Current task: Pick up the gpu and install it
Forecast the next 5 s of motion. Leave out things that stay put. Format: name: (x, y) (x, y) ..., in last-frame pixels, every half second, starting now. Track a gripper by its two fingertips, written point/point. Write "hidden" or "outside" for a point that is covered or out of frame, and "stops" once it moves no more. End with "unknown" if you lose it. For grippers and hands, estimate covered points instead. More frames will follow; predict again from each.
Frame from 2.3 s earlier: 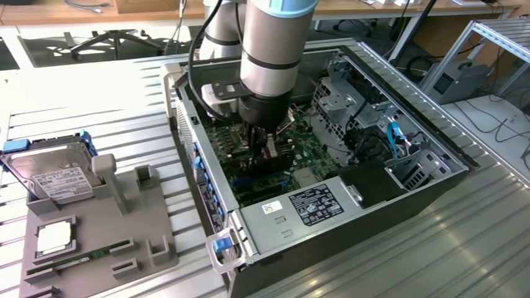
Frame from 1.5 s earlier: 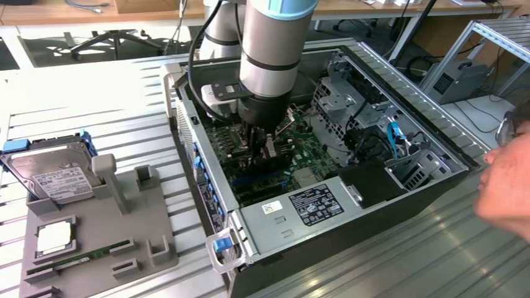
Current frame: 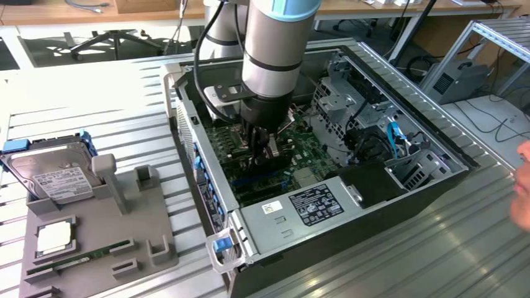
gripper: (252, 157)/(255, 164) (252, 157)/(255, 164) (252, 157)/(255, 164) (252, 158)/(255, 165) (252, 157)/(256, 164) (253, 158)/(256, 165) (252, 157)/(256, 165) (251, 155)/(257, 167) (252, 153)/(258, 166) (253, 148)/(259, 160) (253, 143)/(259, 156)

